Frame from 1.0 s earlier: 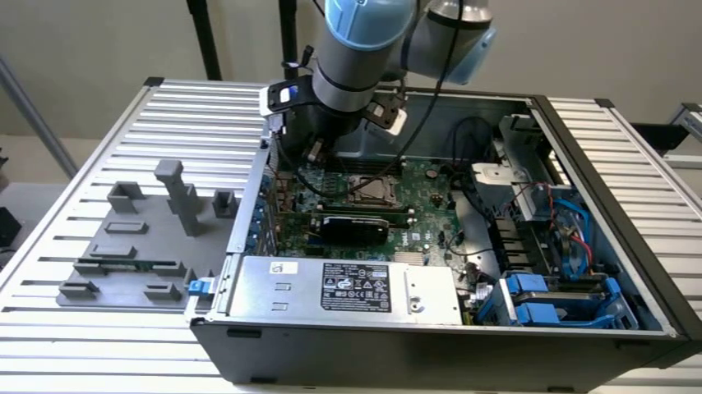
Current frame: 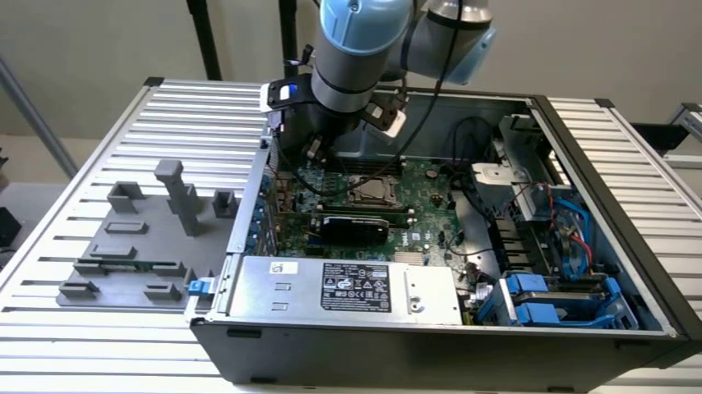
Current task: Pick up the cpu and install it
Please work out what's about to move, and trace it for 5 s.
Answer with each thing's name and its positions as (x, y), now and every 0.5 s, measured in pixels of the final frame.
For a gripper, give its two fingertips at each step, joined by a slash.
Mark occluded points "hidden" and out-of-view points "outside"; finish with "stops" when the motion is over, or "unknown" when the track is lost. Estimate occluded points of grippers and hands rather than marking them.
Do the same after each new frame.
thin metal CPU socket lever: (343, 167) (343, 167) (343, 167) (343, 167) (343, 167) (347, 167) (353, 166) (358, 167) stops
gripper: (324, 155)/(324, 154) (324, 153)/(324, 153) (325, 152)/(325, 152) (327, 151)/(327, 151) (331, 148)/(331, 148) (340, 148)/(340, 148) (352, 150)/(353, 150) (355, 155)/(355, 155) (355, 159)/(355, 158) stops

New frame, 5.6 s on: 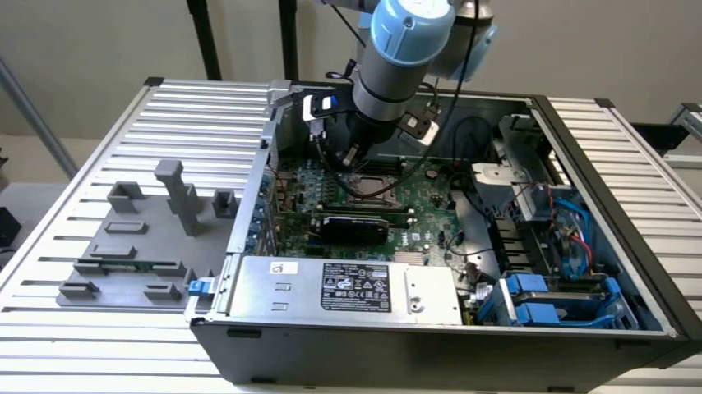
gripper: (354, 165)/(354, 165) (353, 169)/(354, 169) (354, 170)/(354, 170) (357, 170)/(357, 170) (360, 171)/(360, 171) (362, 172)/(362, 171) stops

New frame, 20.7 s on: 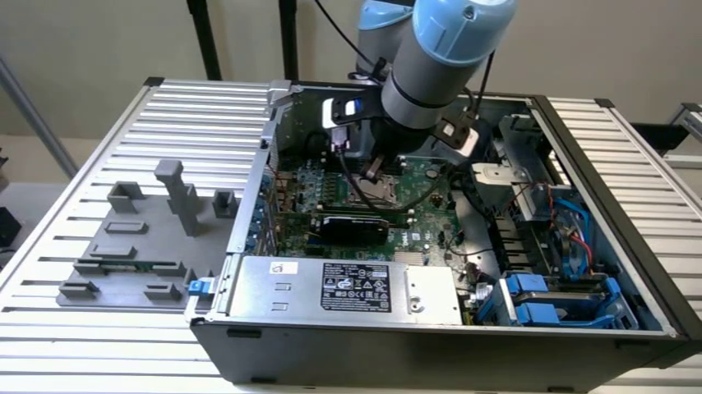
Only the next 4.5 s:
gripper: (374, 175)/(375, 174) (374, 178)/(374, 177) (370, 180)/(370, 180) (365, 181)/(365, 181) (360, 184)/(361, 183) (355, 187)/(355, 187) (353, 189)/(353, 189) (351, 191)/(351, 191) (347, 194)/(348, 193) (346, 196)/(346, 196)

